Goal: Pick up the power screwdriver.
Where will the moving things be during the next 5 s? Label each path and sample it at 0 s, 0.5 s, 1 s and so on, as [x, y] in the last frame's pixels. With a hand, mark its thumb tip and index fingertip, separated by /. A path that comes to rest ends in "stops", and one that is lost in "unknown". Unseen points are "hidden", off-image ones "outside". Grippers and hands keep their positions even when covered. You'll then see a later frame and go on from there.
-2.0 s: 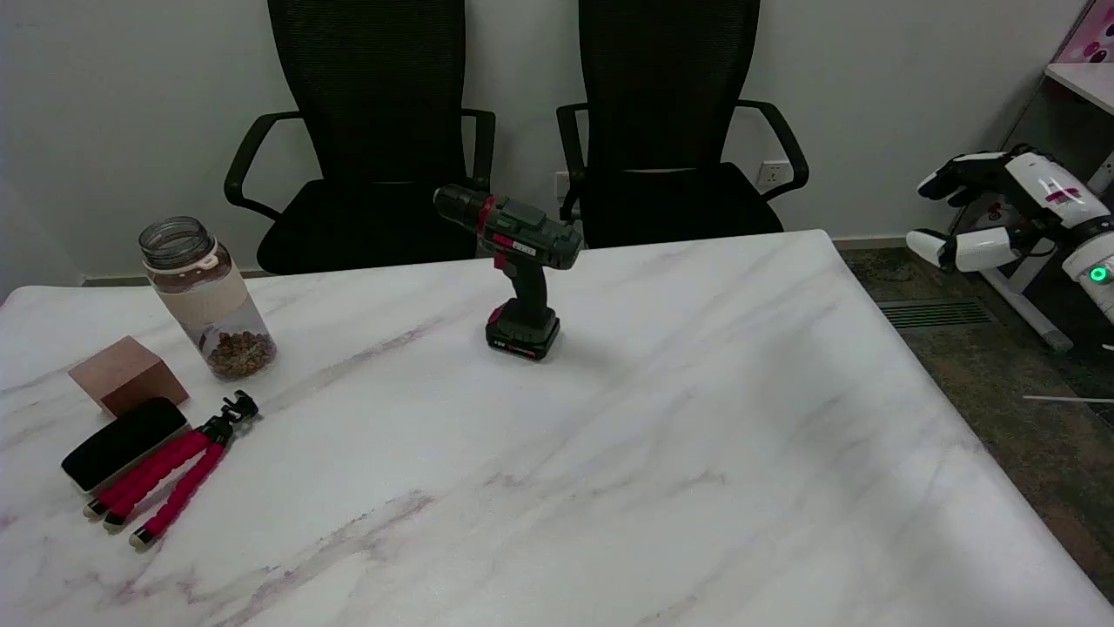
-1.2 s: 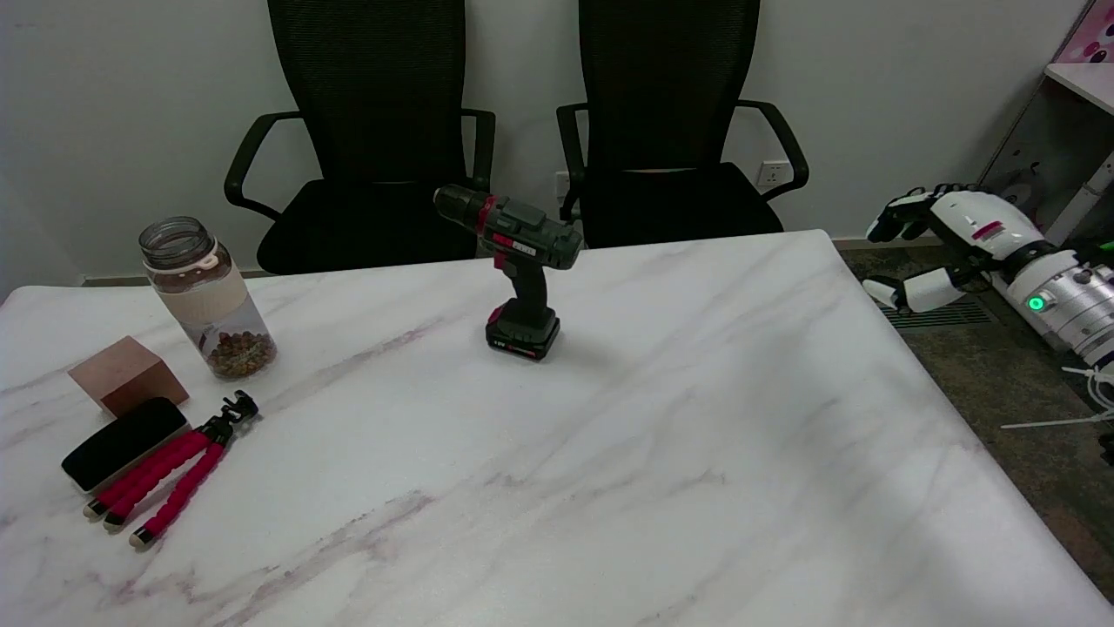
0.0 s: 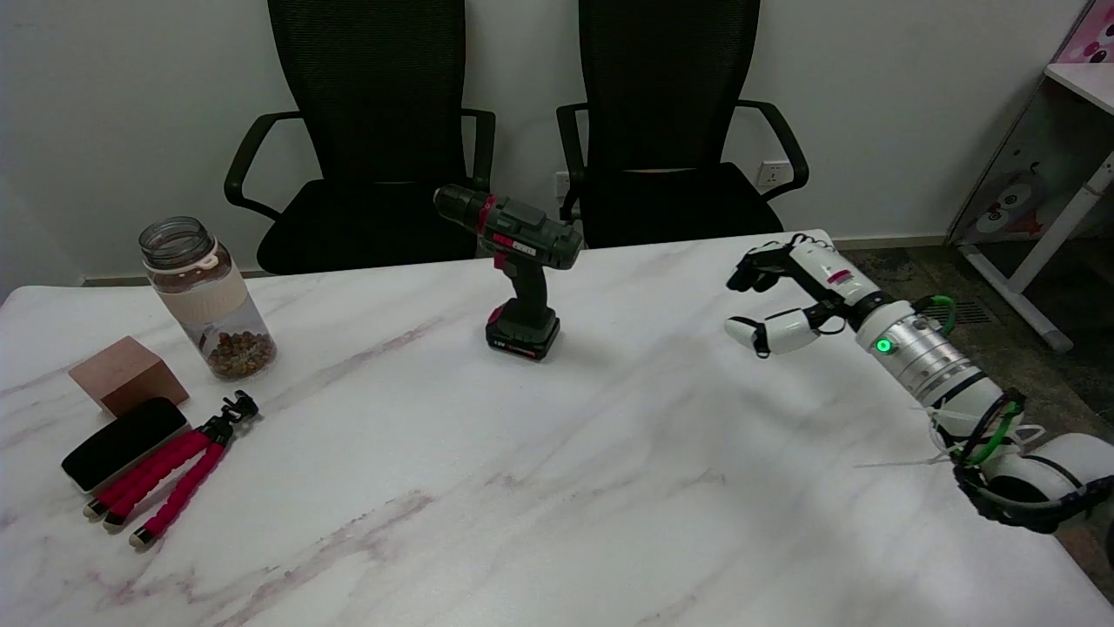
white and black five-fingered robot hand: [726, 324]/[728, 286] [668, 324]/[672, 287] [628, 327]/[632, 289] [594, 330]/[601, 270] [570, 330]/[584, 264] [557, 327]/[573, 263] [548, 324]/[564, 261] [536, 319]/[554, 256] [525, 309]/[541, 250] [513, 302]/[529, 245] [505, 299]/[521, 244]

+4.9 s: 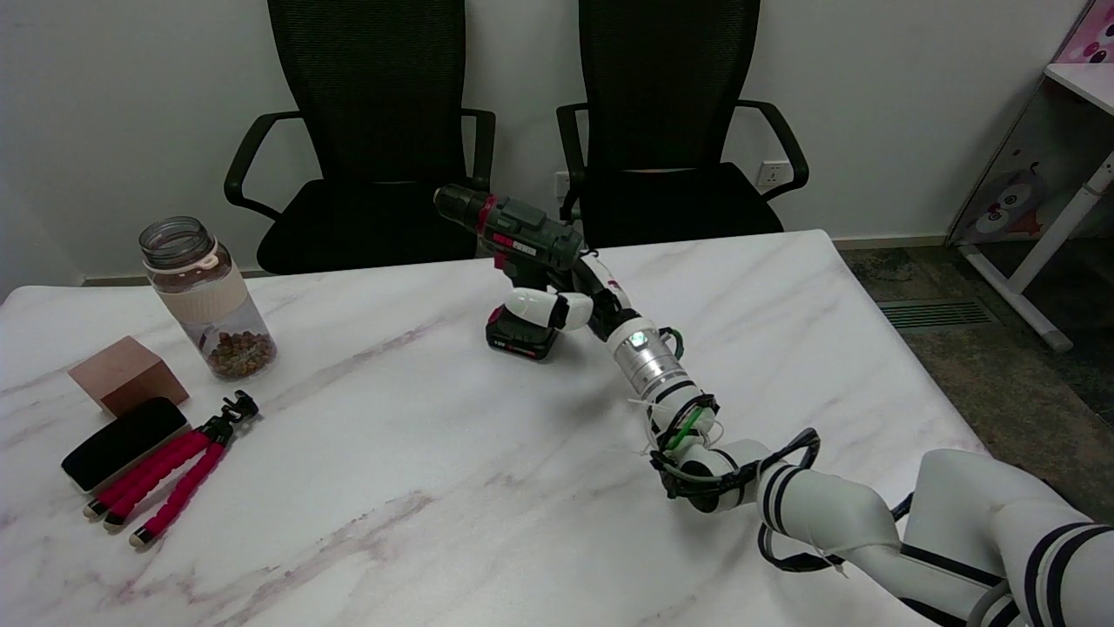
white and black five-fingered robot hand: [507, 300]/[522, 244] [500, 297]/[516, 243] [493, 295]/[511, 242] [489, 293]/[506, 241] [485, 291]/[501, 245] [482, 289]/[495, 253] [479, 286]/[491, 260] [483, 282]/[492, 263] [487, 277]/[493, 266] [484, 279]/[489, 265] [468, 275]/[477, 260]

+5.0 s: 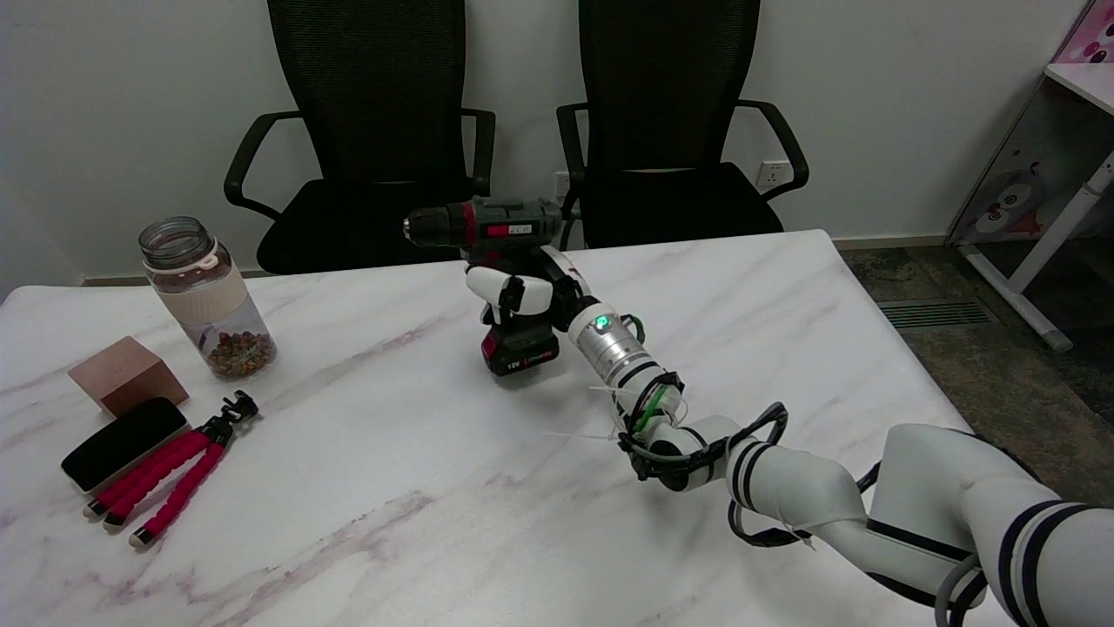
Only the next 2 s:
dark green and red power screwdriver: [501, 277] [498, 278] [495, 278] [492, 250] [487, 202]
white and black five-fingered robot hand: [468, 275]/[477, 260] [460, 272]/[473, 257] [452, 268]/[468, 255] [447, 240]/[465, 226] [444, 197]/[461, 179]

